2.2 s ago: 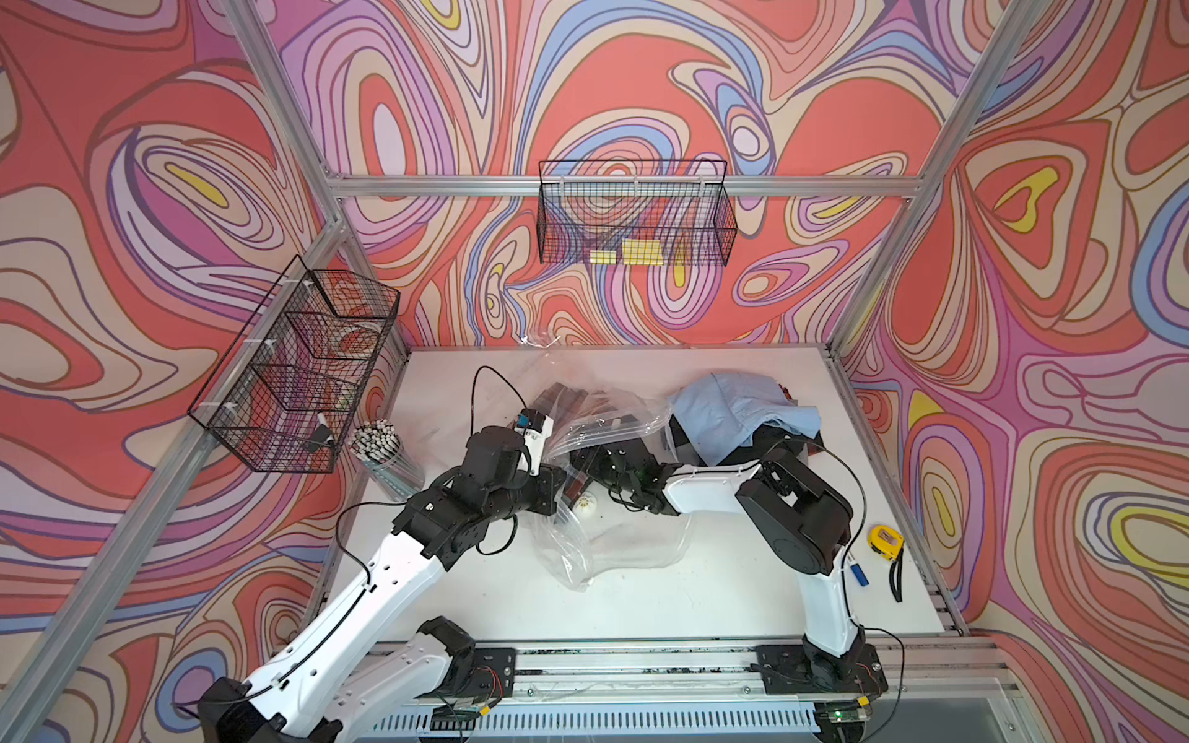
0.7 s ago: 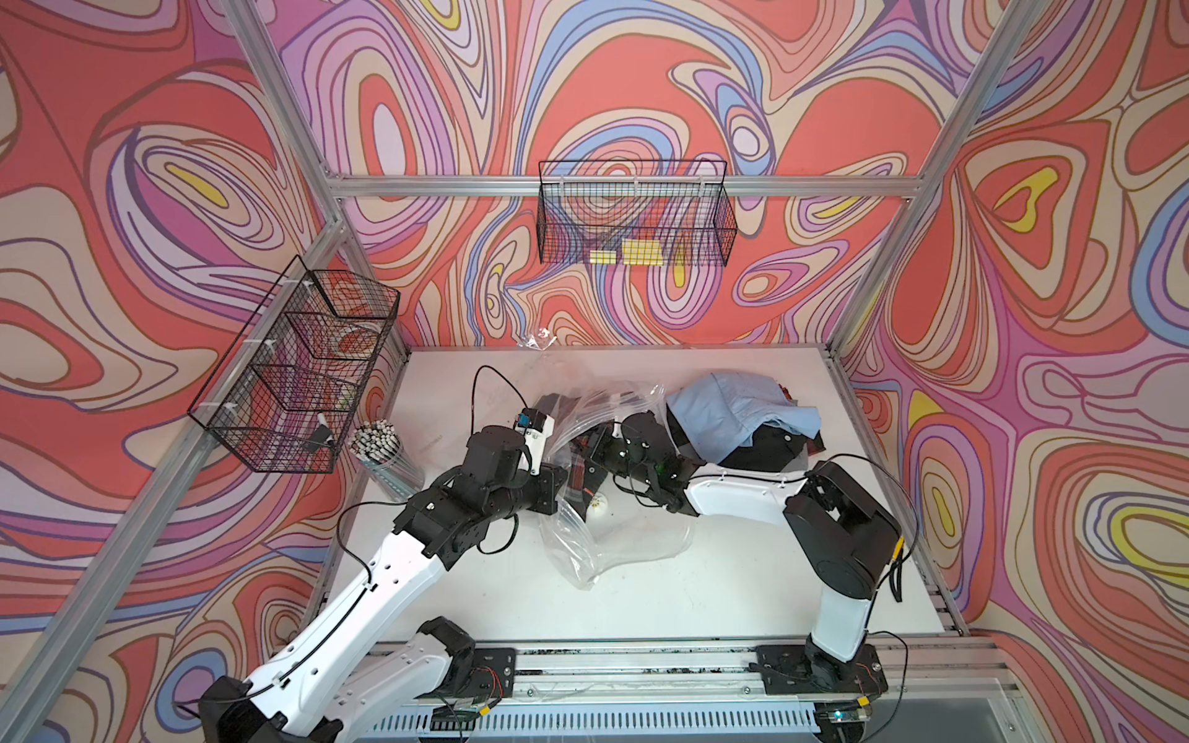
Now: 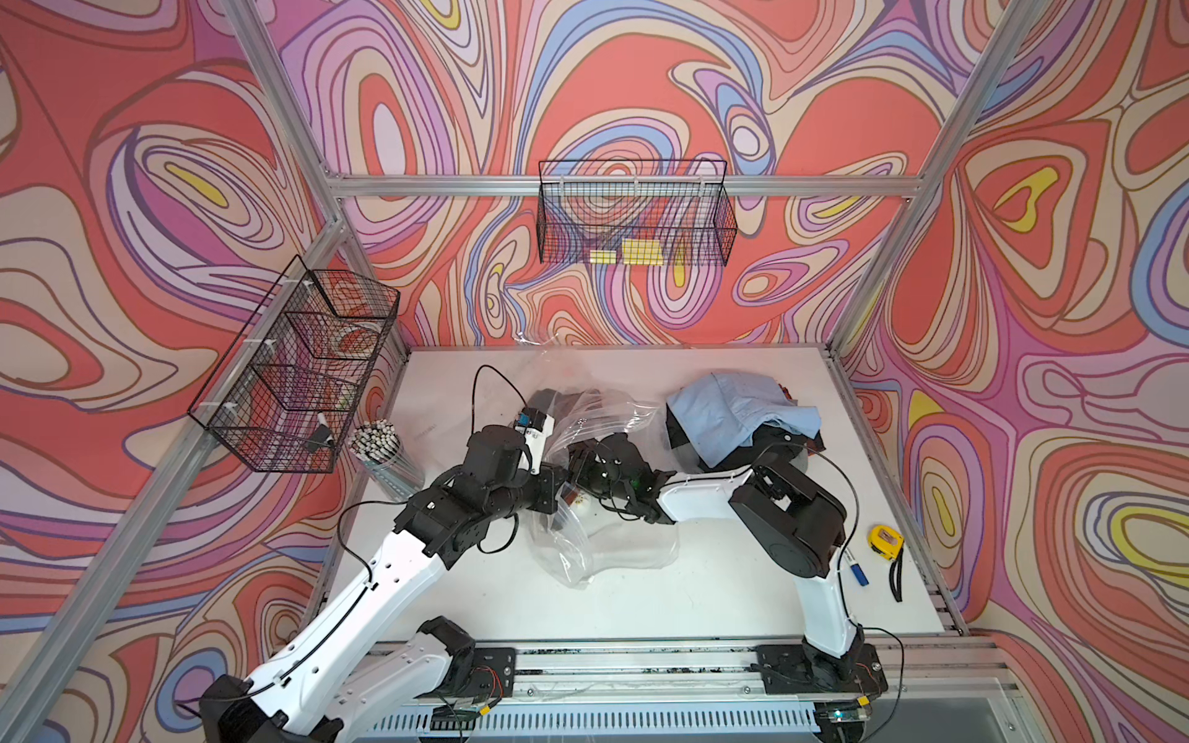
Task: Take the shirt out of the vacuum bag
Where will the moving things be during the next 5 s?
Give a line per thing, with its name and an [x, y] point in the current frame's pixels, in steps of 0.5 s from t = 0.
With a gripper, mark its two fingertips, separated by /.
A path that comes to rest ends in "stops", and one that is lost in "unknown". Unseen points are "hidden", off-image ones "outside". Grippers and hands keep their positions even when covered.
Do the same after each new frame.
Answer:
red plaid shirt: [570, 437] [563, 429] [573, 442] [589, 475] [611, 504] [674, 456] [720, 402] [738, 362] [735, 360] [721, 414] [730, 421]
robot's right gripper: [553, 462]/[570, 472] [545, 456]/[551, 460] [557, 465]/[560, 466] [582, 485]/[586, 486] [601, 500]/[605, 500] [672, 451]/[675, 451] [774, 368]/[779, 369] [747, 336]/[752, 338] [747, 325]/[750, 327] [733, 410]/[737, 411] [725, 433]/[743, 442]

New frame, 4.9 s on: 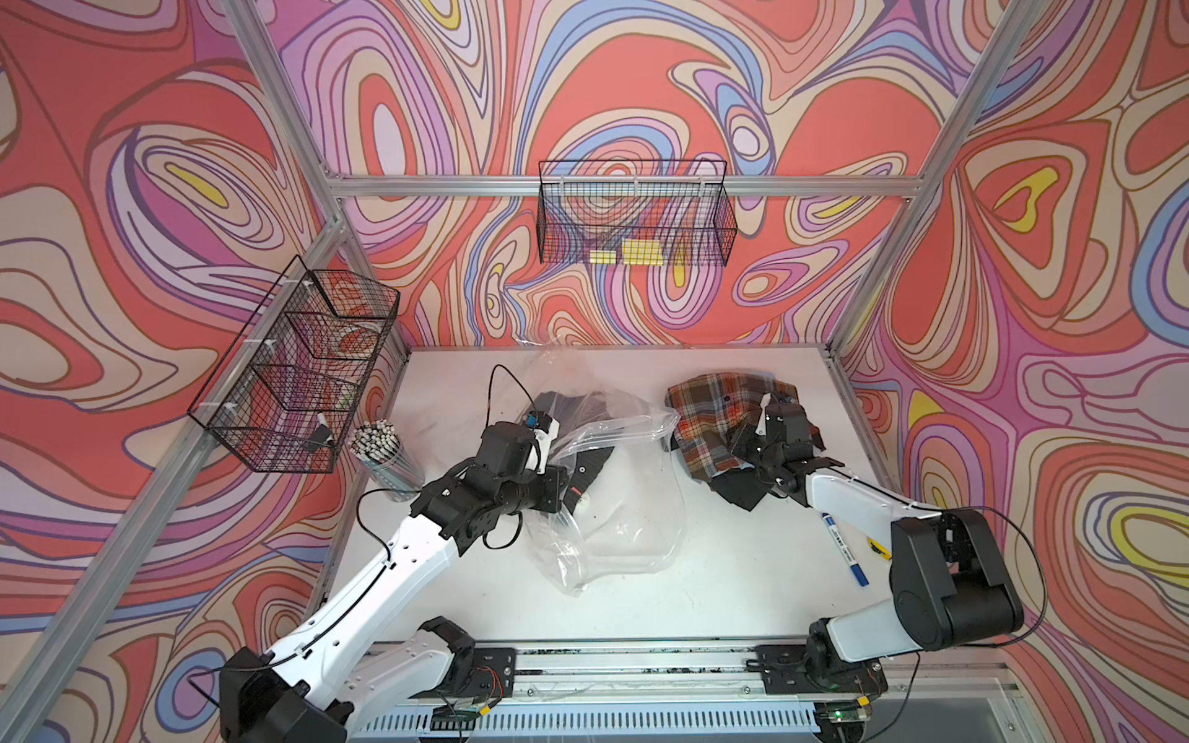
dark grey pinstriped shirt: [567, 446] [567, 446] [567, 446] [566, 445] [560, 440] [543, 428] [518, 422] [506, 422] [520, 440] [549, 469] [582, 499]
robot's right gripper: [729, 433]/[742, 439] [744, 400]/[768, 415] [636, 477]/[662, 481] [577, 490]/[607, 494] [572, 465]/[598, 475] [555, 446]/[574, 459] [538, 432]/[551, 447] [522, 435]/[533, 445] [533, 446]/[534, 447] [565, 448]/[566, 448] [583, 471]/[584, 472]

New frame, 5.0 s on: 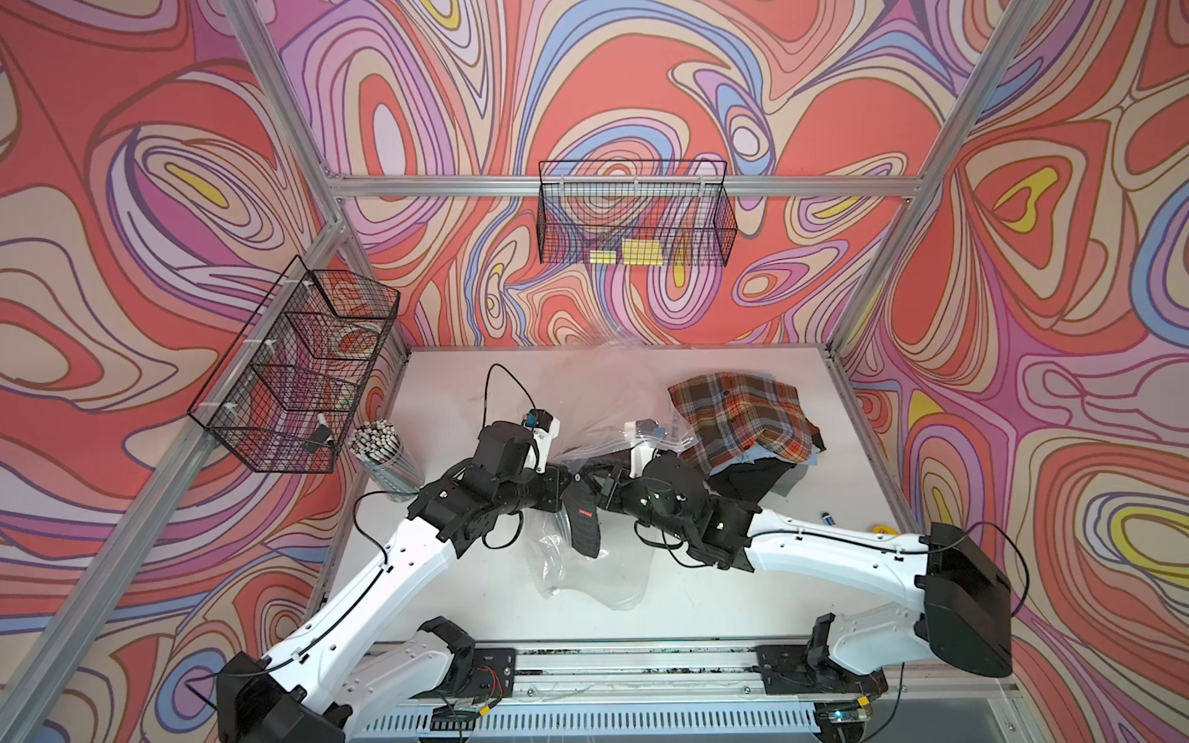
dark grey pinstriped shirt: [582, 498] [594, 515] [601, 536] [604, 550] [622, 538] [675, 507] [728, 477] [747, 491] [728, 537] [720, 539] [719, 539]
robot's right gripper: [582, 471]/[583, 471] [589, 495]/[591, 495] [606, 509]/[607, 509] [612, 512]/[613, 512] [628, 493]/[629, 493] [746, 410]/[746, 411] [789, 401]/[790, 402] [771, 454]/[773, 454] [739, 517]/[741, 518] [723, 540]/[725, 541] [690, 536]/[716, 550]

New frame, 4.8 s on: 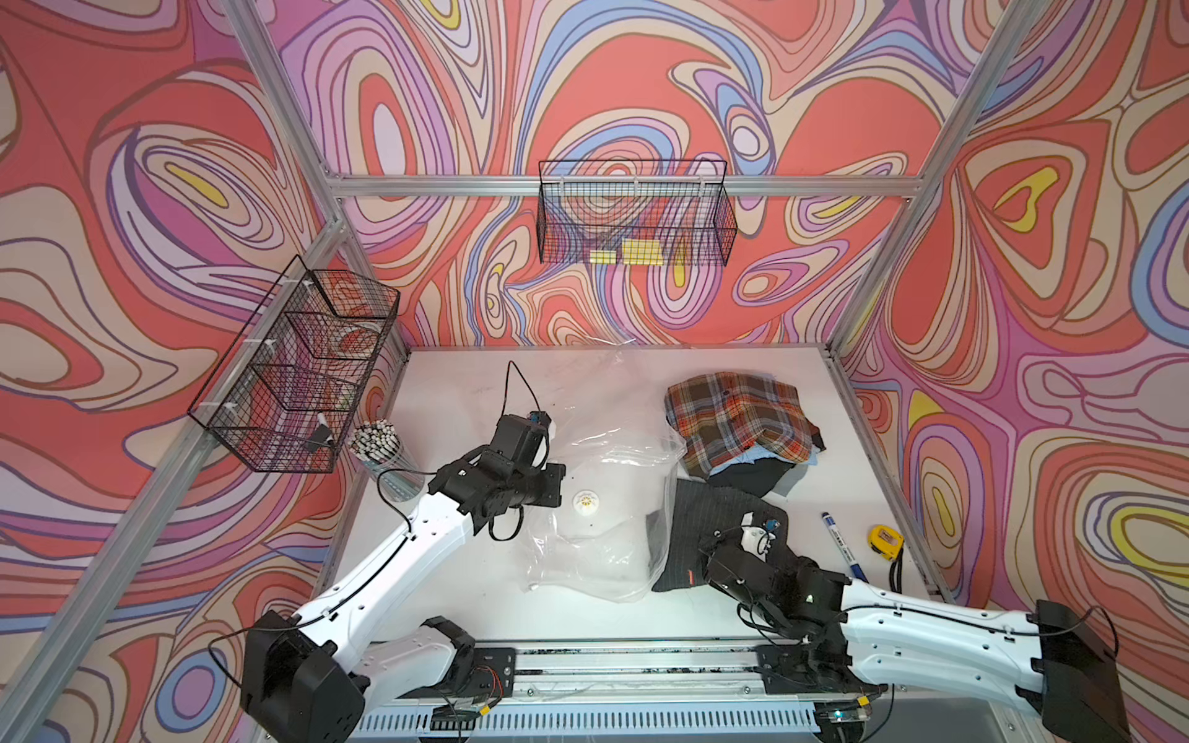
robot's left gripper: [559, 482]/[559, 482] [550, 481]/[565, 482] [536, 477]/[582, 481] [554, 471]/[592, 477] [452, 436]/[509, 430] [431, 425]/[485, 418] [433, 446]/[480, 438] [447, 453]/[489, 447] [461, 439]/[502, 438] [462, 439]/[503, 438] [495, 404]/[532, 409]
robot's right gripper: [703, 553]/[721, 563] [687, 527]/[718, 546] [691, 517]/[730, 539] [686, 516]/[727, 535] [700, 470]/[751, 486] [789, 368]/[845, 390] [789, 379]/[841, 393] [789, 410]/[838, 420] [760, 417]/[804, 422] stops

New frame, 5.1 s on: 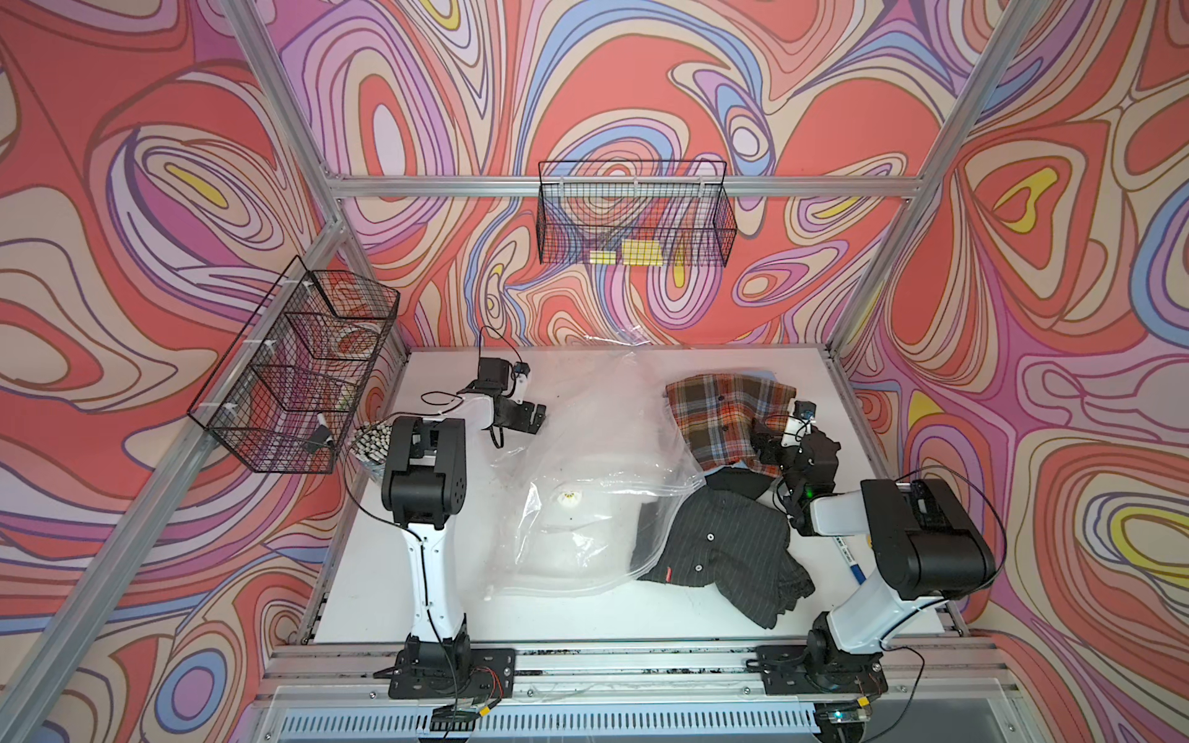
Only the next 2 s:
clear plastic vacuum bag: [591, 477] [604, 509] stops
robot's left gripper: [510, 413]/[544, 420] [470, 462]/[512, 465] [465, 448]/[508, 449] stops

